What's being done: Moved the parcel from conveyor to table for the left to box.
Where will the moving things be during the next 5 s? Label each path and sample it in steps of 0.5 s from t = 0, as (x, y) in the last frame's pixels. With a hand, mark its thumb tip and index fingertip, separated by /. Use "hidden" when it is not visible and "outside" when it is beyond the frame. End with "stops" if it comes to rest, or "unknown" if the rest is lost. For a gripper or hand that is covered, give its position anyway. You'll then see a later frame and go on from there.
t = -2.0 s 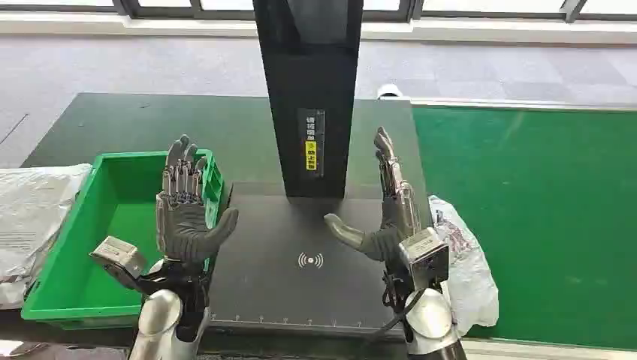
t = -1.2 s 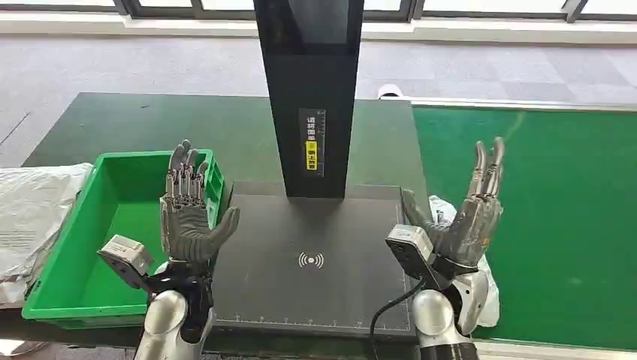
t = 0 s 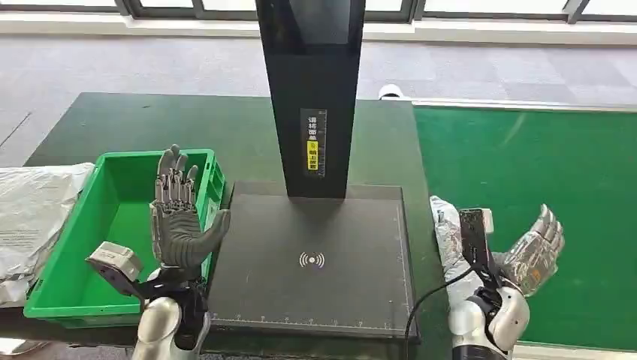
grey plastic mailer parcel: (462, 267) (462, 267) (462, 267) (462, 267) (462, 267) (461, 267) (461, 267) (463, 267) (472, 258) (477, 235) (479, 230)
white mailer parcel with brown print: hidden hidden hidden (635, 208) (633, 215) (632, 227) (631, 239) (630, 242) (630, 246) (629, 251) (628, 256)
left robot hand: (225, 213)/(195, 168) (219, 213)/(187, 169) (215, 211)/(181, 168) (214, 211)/(180, 167) (214, 212)/(181, 168) (213, 212)/(181, 169) (213, 213)/(180, 169) (208, 217)/(174, 173) stops
right robot hand: (476, 223)/(544, 207) (470, 229)/(530, 215) (462, 235)/(520, 216) (458, 248)/(516, 222) (464, 256)/(518, 237) (459, 251)/(496, 241) (454, 245)/(475, 245) (456, 243)/(477, 243) (475, 235)/(495, 231) (496, 223)/(516, 213) (500, 221)/(521, 210)

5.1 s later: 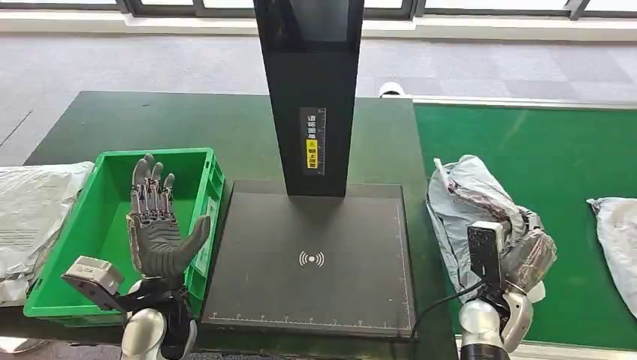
grey plastic mailer parcel: (479, 230) (479, 230) (479, 230) (479, 230) (400, 198) (376, 206) (374, 212) (355, 231) (351, 232) (340, 240) (319, 244)
white mailer parcel with brown print: (628, 257) (627, 260) (625, 262) (623, 264) (616, 265) (610, 265) (603, 265) (597, 265) (590, 265) (584, 265) (578, 265)
left robot hand: (206, 219)/(171, 176) (206, 219)/(171, 176) (206, 219)/(171, 176) (206, 219)/(171, 176) (212, 208)/(178, 166) (217, 207)/(186, 166) (221, 209)/(190, 169) (222, 210)/(191, 169) (223, 211)/(192, 169) stops
right robot hand: (501, 221)/(522, 210) (501, 221)/(522, 210) (501, 221)/(522, 211) (501, 221)/(522, 211) (423, 198)/(434, 181) (390, 195)/(396, 175) (384, 197)/(391, 178) (341, 214)/(347, 194) (333, 217)/(336, 196) (333, 218)/(335, 197) (324, 232)/(325, 203)

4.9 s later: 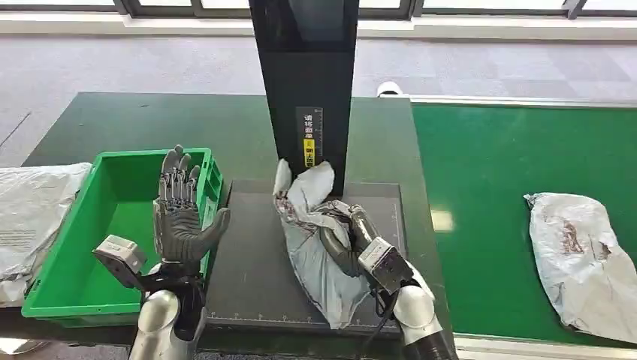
grey plastic mailer parcel: (322, 242) (307, 253) (316, 240) (316, 240) (317, 240) (315, 240) (313, 241) (310, 242) (261, 223) (182, 190) (120, 168)
white mailer parcel with brown print: (579, 265) (573, 265) (568, 265) (562, 265) (557, 265) (551, 265) (544, 265) (538, 265) (531, 264) (524, 264) (517, 263)
left robot hand: (226, 211)/(196, 167) (224, 210)/(195, 166) (221, 211)/(190, 169) (225, 208)/(191, 166) (270, 227)/(241, 171) (301, 239)/(278, 181) (296, 235)/(278, 195) (290, 230)/(278, 208) (243, 205)/(231, 190) (168, 164)/(152, 151) (107, 137)/(89, 125)
right robot hand: (324, 232)/(326, 206) (321, 231)/(321, 190) (336, 232)/(369, 164) (389, 192)/(464, 143) (412, 188)/(511, 146) (420, 191)/(531, 152) (419, 192)/(527, 153) (418, 194)/(523, 155) (416, 194)/(520, 156) stops

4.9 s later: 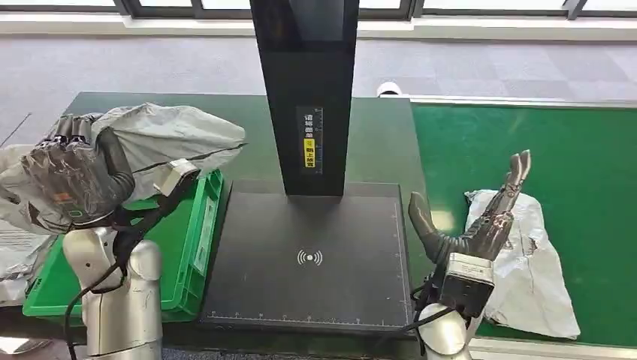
grey plastic mailer parcel: (119, 164) (121, 184) (127, 194) (127, 195) (127, 195) (131, 224) stops
white mailer parcel with brown print: (519, 264) (511, 263) (504, 263) (497, 262) (492, 262) (485, 261) (479, 261) (475, 259) stops
left robot hand: (108, 132)/(90, 119) (104, 155)/(85, 145) (102, 173)/(83, 171) (104, 174)/(85, 172) (104, 174)/(85, 172) (67, 158)/(2, 191) (25, 170)/(0, 209) (2, 189)/(0, 219) (102, 218)/(104, 188) (168, 235)/(169, 169) (177, 234)/(172, 170)
right robot hand: (414, 196)/(516, 157) (420, 194)/(526, 156) (422, 194)/(527, 156) (423, 193)/(529, 157) (423, 193)/(529, 157) (422, 188)/(529, 151) (420, 187)/(527, 150) (419, 188)/(515, 150) (448, 210)/(526, 184) (466, 234)/(530, 214) (463, 251)/(515, 234)

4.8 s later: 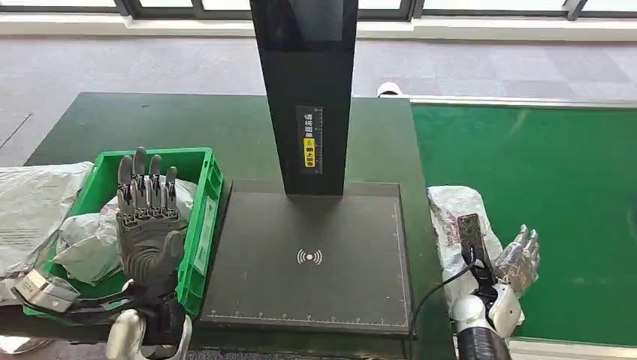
white mailer parcel with brown print: (471, 258) (469, 256) (471, 236) (474, 211) (474, 186) (441, 168) (364, 197) (332, 223) (326, 244) (322, 260) (327, 257)
white mailer parcel with red print: hidden (635, 215) (634, 224) (634, 235) (633, 246) (631, 250) (629, 253) (628, 255) (625, 256) (622, 257) (617, 257)
left robot hand: (176, 234)/(172, 169) (179, 234)/(172, 171) (179, 236)/(170, 174) (178, 238)/(168, 179) (179, 238)/(168, 180) (190, 233)/(179, 170) (196, 231)/(187, 168) (199, 232)/(191, 169) (200, 231)/(192, 168) (200, 232)/(190, 168) (193, 237)/(181, 171)
right robot hand: (466, 249)/(524, 228) (459, 254)/(502, 244) (463, 242)/(496, 234) (469, 227)/(495, 217) (473, 212)/(494, 201) (445, 208)/(471, 193) (385, 230)/(403, 206) (363, 248)/(375, 221) (353, 258)/(361, 233) (345, 265)/(351, 236) (350, 256)/(358, 201)

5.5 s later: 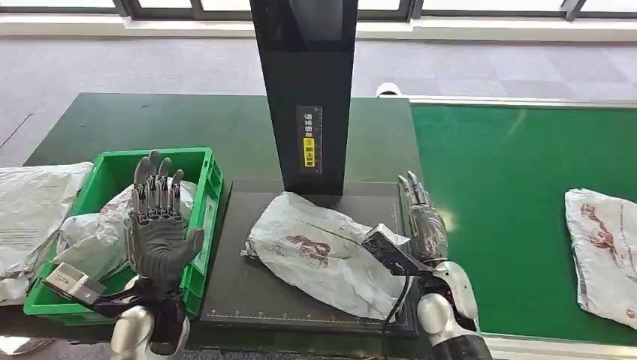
white mailer parcel with brown print: (330, 257) (330, 257) (330, 257) (331, 257) (332, 257) (334, 257) (339, 258) (347, 265) (337, 264) (306, 240) (275, 216)
white mailer parcel with red print: (611, 258) (606, 258) (601, 259) (595, 259) (588, 259) (583, 259) (577, 259) (572, 261) (564, 260) (556, 259) (549, 258)
left robot hand: (198, 232)/(179, 172) (226, 225)/(194, 171) (247, 223)/(207, 172) (267, 231)/(231, 176) (292, 242)/(265, 181) (301, 250)/(287, 199) (307, 254)/(303, 219) (318, 249)/(308, 231) (317, 243)/(306, 227) (288, 225)/(273, 211) (260, 207)/(240, 195)
right robot hand: (373, 234)/(401, 178) (393, 224)/(435, 170) (403, 219)/(451, 166) (413, 216)/(470, 166) (428, 211)/(498, 166) (453, 208)/(541, 172) (476, 206)/(579, 178) (478, 206)/(581, 178) (482, 207)/(587, 180) (486, 207)/(593, 182) (490, 208)/(600, 184)

